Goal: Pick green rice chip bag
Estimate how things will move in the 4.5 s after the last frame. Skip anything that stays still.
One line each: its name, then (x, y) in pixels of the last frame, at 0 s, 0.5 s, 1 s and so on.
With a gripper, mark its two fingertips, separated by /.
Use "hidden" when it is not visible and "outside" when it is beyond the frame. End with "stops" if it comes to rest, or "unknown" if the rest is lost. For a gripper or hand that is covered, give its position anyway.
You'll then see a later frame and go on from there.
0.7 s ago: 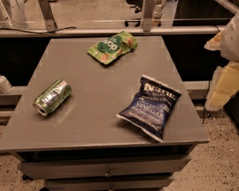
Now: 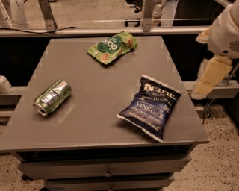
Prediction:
green rice chip bag: (112, 47) (112, 47) (112, 47) (112, 47) (112, 47) (112, 47) (112, 47) (110, 47) (106, 46) (110, 44)
robot gripper: (197, 97)/(197, 39) (178, 82)/(180, 33) (160, 67)/(164, 27) (145, 56)/(151, 24) (137, 54)/(143, 28) (129, 53)/(135, 32) (122, 53)/(129, 34) (119, 52)/(124, 37) (121, 47)/(121, 42) (125, 40)/(125, 36)

